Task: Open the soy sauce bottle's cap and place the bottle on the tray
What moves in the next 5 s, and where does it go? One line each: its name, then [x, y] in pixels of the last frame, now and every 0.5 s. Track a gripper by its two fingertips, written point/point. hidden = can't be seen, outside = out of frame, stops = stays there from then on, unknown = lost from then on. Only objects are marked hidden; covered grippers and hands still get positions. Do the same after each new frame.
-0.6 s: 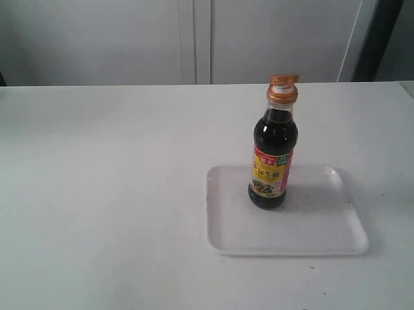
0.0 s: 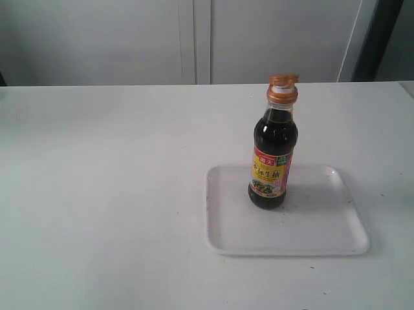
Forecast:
robot's left gripper: outside outside outside/[1, 205] outside outside outside outside outside stops

